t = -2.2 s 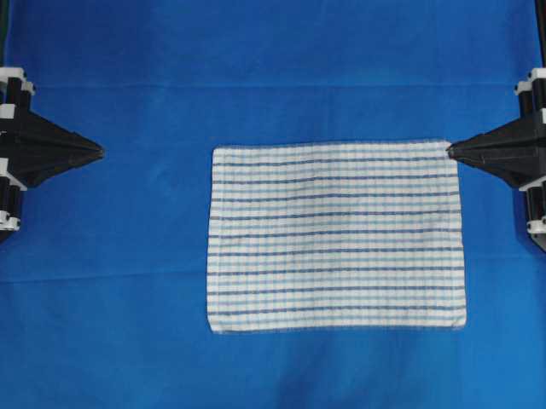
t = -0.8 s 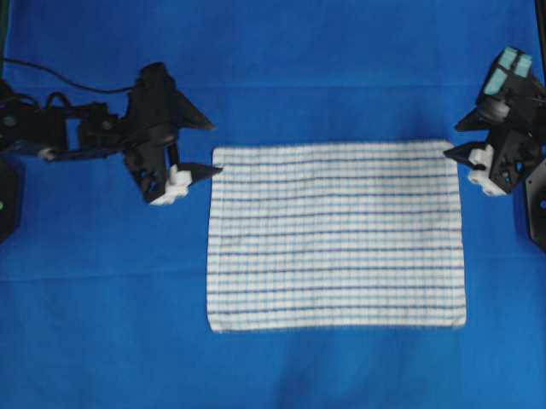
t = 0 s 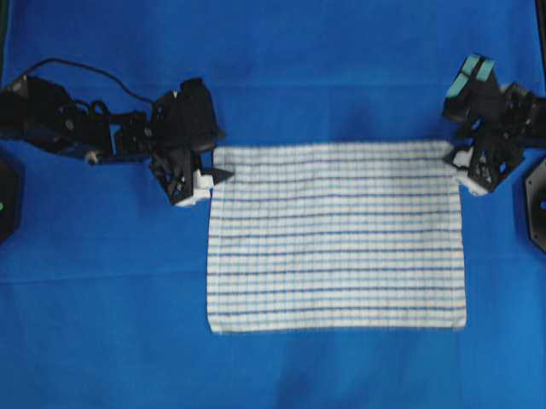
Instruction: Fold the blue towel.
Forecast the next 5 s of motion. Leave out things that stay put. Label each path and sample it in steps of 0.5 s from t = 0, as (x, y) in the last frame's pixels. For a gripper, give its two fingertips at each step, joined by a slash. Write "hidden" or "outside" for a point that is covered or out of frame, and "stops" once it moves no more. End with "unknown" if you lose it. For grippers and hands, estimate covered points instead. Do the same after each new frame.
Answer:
blue-striped white towel: (336, 236) (336, 233) (336, 233) (336, 232) (336, 248) (336, 272) (336, 279) stops
robot's left gripper: (227, 134)/(237, 178) (225, 157)/(227, 165) (227, 155)/(228, 162) (233, 148)/(234, 155) (233, 183)/(233, 190) (223, 251)/(221, 259) (232, 293)/(230, 303) (233, 286)/(228, 312) (232, 262)/(224, 309) (230, 236)/(226, 281) (230, 223)/(229, 266)
robot's right gripper: (444, 168)/(464, 131) (444, 154)/(450, 141) (444, 152)/(451, 139) (453, 144)/(461, 131) (450, 195)/(455, 181) (464, 263)/(463, 248) (474, 301)/(471, 285) (461, 305)/(459, 288) (458, 314)/(451, 265) (451, 268)/(451, 220) (446, 258)/(451, 212)

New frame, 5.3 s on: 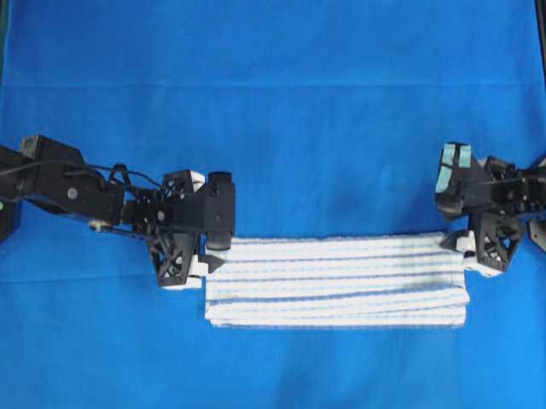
blue-striped white towel: (336, 281) (336, 280) (332, 272) (339, 239) (345, 224) (348, 205) (375, 190) (395, 187) (372, 188) (336, 188) (320, 187)
robot's left gripper: (227, 224)/(226, 265) (221, 241)/(221, 245) (223, 231)/(223, 235) (224, 222)/(224, 227) (237, 249)/(236, 254) (300, 288)/(299, 294) (370, 309)/(369, 315) (409, 308)/(408, 313) (385, 294)/(385, 300) (308, 285)/(307, 290) (304, 279)/(303, 297)
robot's right gripper: (446, 257)/(451, 213) (449, 244)/(451, 230) (453, 243)/(453, 228) (470, 238)/(468, 222) (449, 195)/(451, 180) (425, 113)/(431, 99) (404, 65)/(412, 52) (405, 56)/(414, 43) (365, 62)/(373, 49) (299, 67)/(306, 54) (297, 67)/(304, 54)

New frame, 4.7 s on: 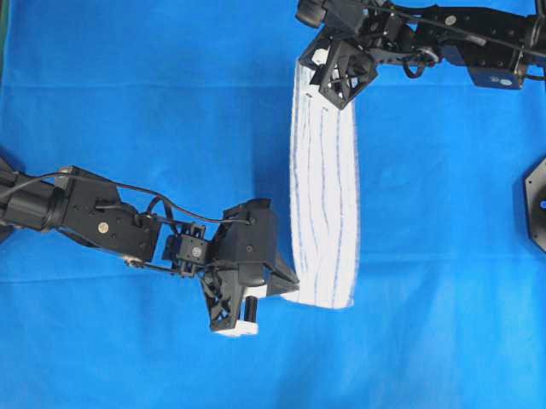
blue-striped white towel: (324, 187) (317, 187) (308, 186) (308, 186) (308, 186) (308, 186) (308, 186) (308, 186) (308, 182) (309, 179) (309, 200)
robot's left gripper: (304, 285)/(303, 290) (304, 267)/(300, 309) (254, 221)/(249, 270) (213, 112)/(220, 158) (216, 102)/(225, 147) (256, 49)/(272, 88) (275, 36)/(293, 70) (275, 46)/(290, 75) (283, 66)/(285, 70) (289, 51)/(291, 55) (283, 104)/(285, 109)
robot's right gripper: (299, 66)/(306, 54) (291, 81)/(309, 46) (317, 81)/(338, 36) (376, 155)/(386, 104) (381, 159)/(390, 109) (367, 93)/(388, 52) (340, 86)/(360, 49) (337, 90)/(356, 56) (342, 82)/(350, 68) (347, 66)/(355, 52) (352, 122)/(358, 107)

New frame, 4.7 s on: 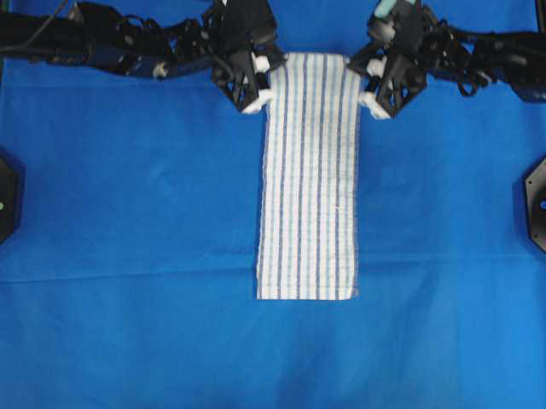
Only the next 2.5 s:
blue-striped white towel: (310, 177) (308, 213) (308, 233) (307, 238) stops
robot's left gripper: (288, 56)/(290, 60) (280, 147)/(280, 152) (274, 250)/(274, 255) (269, 271)/(268, 276) (269, 261)/(265, 289) (247, 229)/(240, 277)
robot's right gripper: (351, 74)/(359, 60) (353, 157)/(357, 140) (357, 249)/(358, 231) (352, 274)/(351, 256) (349, 289)/(349, 252) (357, 295)/(351, 239)

